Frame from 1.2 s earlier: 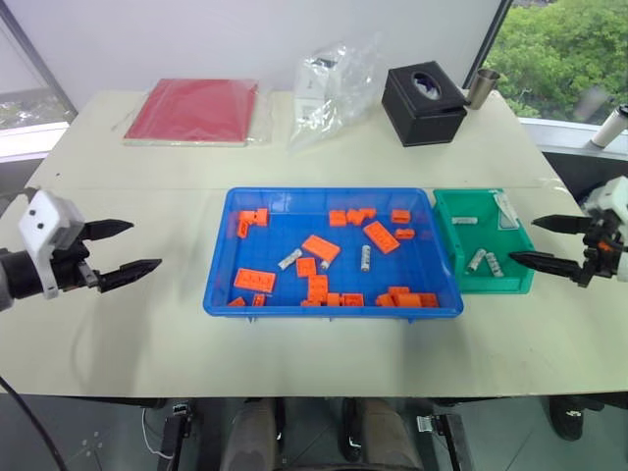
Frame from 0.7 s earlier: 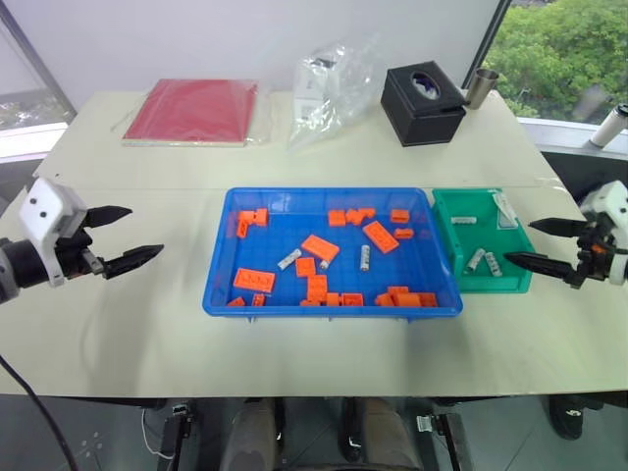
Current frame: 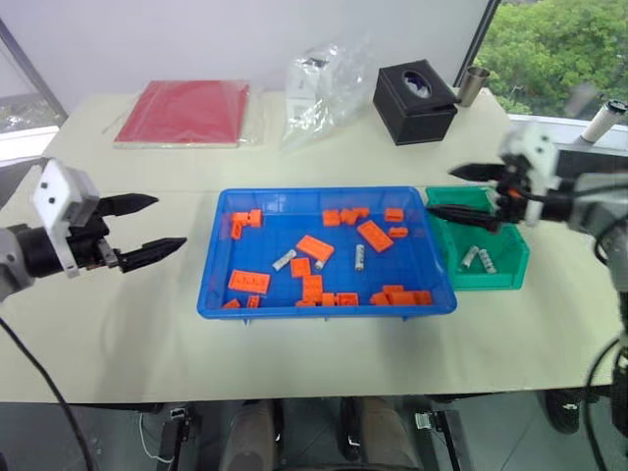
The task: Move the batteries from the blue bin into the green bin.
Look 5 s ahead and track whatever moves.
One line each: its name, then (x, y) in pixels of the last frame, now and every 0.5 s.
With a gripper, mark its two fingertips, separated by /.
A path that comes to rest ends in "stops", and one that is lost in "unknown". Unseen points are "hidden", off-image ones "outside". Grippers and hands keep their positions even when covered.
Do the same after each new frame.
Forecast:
white AA battery: (285, 260) (283, 260) (283, 260) hidden hidden (460, 202) (454, 226) (454, 226) (454, 226) (454, 226) hidden
white AA battery: (323, 259) (321, 259) (322, 259) (324, 261) (325, 260) (327, 259) (330, 259) (330, 259) (330, 259) (353, 234) (413, 212)
left gripper: (159, 200)/(187, 238) (182, 212)/(206, 255) (195, 222)/(217, 267) (206, 229)/(225, 275) (223, 222)/(240, 267) (238, 217)/(253, 260) (241, 218)/(256, 260) (237, 216)/(252, 258) (233, 213)/(249, 256) (233, 213)/(249, 256) (238, 212)/(253, 256)
right gripper: (447, 173)/(425, 208) (374, 190)/(356, 220) (323, 225)/(310, 246) (279, 256)/(272, 264) (370, 212)/(362, 219) (446, 174)/(432, 182) (410, 196)/(385, 216) (340, 242)/(322, 269) (338, 243)/(323, 270) (356, 224)/(343, 246) (424, 196)/(400, 216)

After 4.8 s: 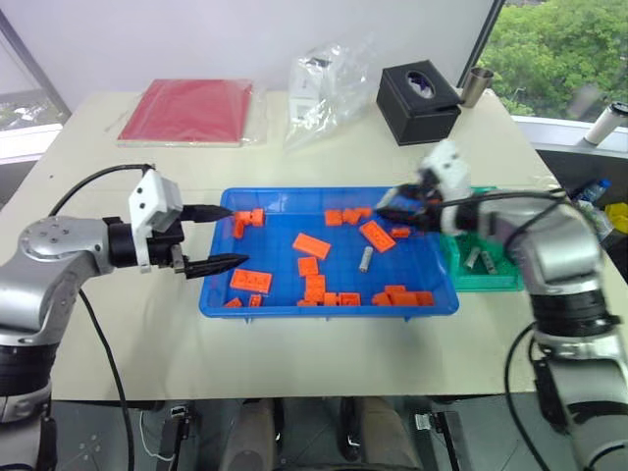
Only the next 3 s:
white AA battery: (388, 198) (452, 232) (467, 237) stops
white AA battery: (366, 259) (364, 258) (366, 259) (367, 261) (372, 268) (401, 267) (464, 255)
left gripper: (234, 213)/(249, 256) (245, 211)/(259, 255) (249, 212)/(262, 257) (254, 211)/(267, 256) (260, 209)/(271, 255) (265, 211)/(275, 256) (264, 213)/(275, 257)
right gripper: (391, 192)/(375, 211) (473, 202)/(439, 223) (418, 238)/(384, 254) (375, 261)/(349, 267) (369, 261)/(357, 263) (403, 243)/(390, 245) (489, 197)/(458, 206)

